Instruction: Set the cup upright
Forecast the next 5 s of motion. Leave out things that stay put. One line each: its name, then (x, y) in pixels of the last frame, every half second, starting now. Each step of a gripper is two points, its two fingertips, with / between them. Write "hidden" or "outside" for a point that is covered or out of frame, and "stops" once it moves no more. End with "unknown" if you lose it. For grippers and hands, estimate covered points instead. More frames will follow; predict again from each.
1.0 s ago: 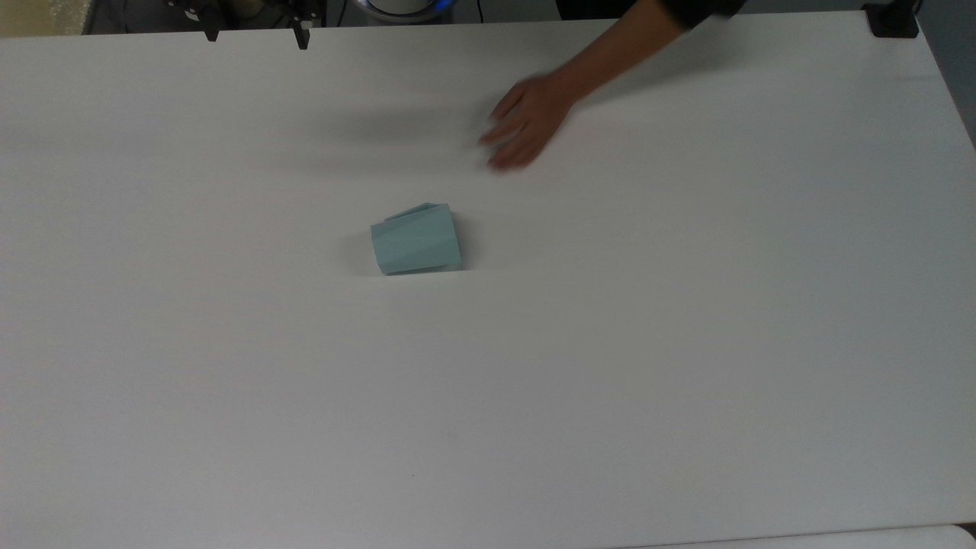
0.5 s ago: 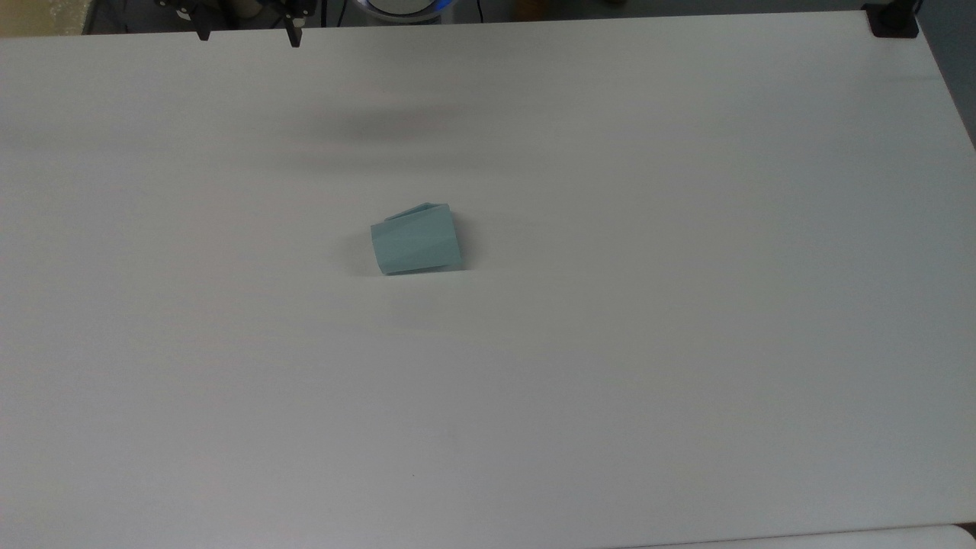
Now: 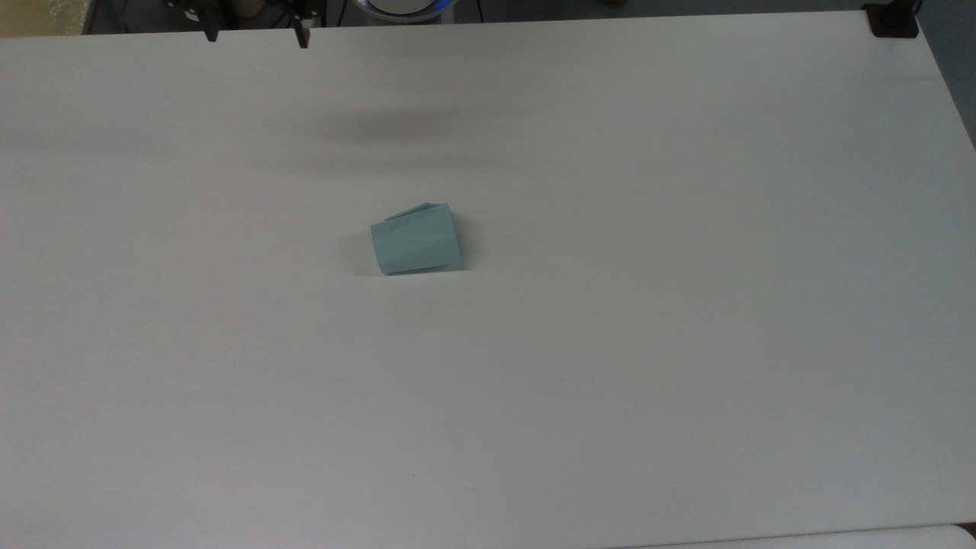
teal faceted cup: (418, 239) (418, 239) (418, 239) (418, 239) (418, 239) (418, 239) (418, 239) (413, 241) (415, 220) (420, 182) (400, 178)
black robot gripper: (212, 40)/(303, 47) (303, 63)/(397, 85) (429, 123)/(492, 154) (470, 167)/(510, 200) (448, 181)/(483, 217) (428, 188)/(463, 227) (413, 209)/(437, 235) (406, 221)/(418, 235) (402, 202)/(410, 209) (393, 168)/(402, 171) (365, 174)/(374, 175)

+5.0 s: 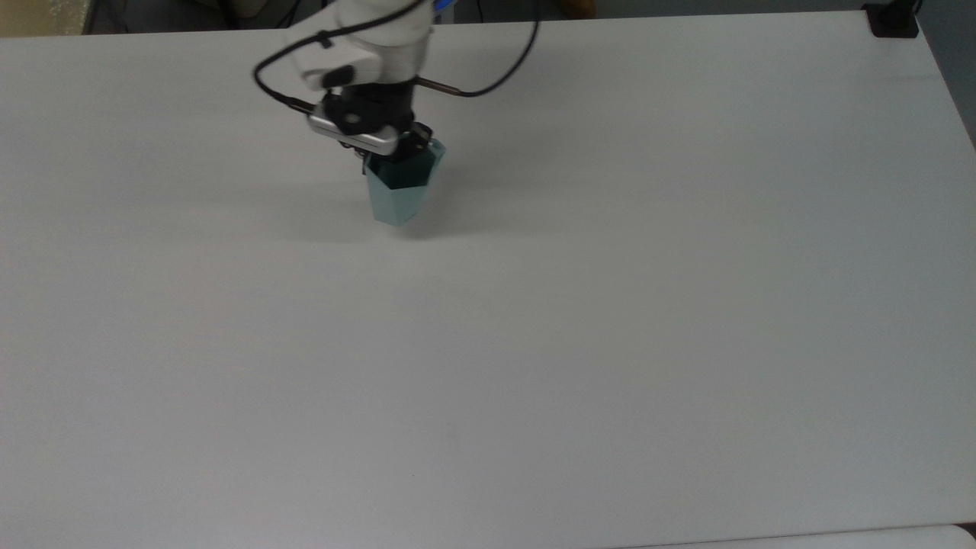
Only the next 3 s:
teal faceted cup: (401, 178) (380, 175) (390, 184) stops
black robot gripper: (366, 174)/(375, 175) (344, 167)/(353, 170) (356, 177)/(365, 180) (345, 174)/(377, 183) (306, 132)/(375, 151) (231, 70)/(320, 85) (220, 63)/(310, 72)

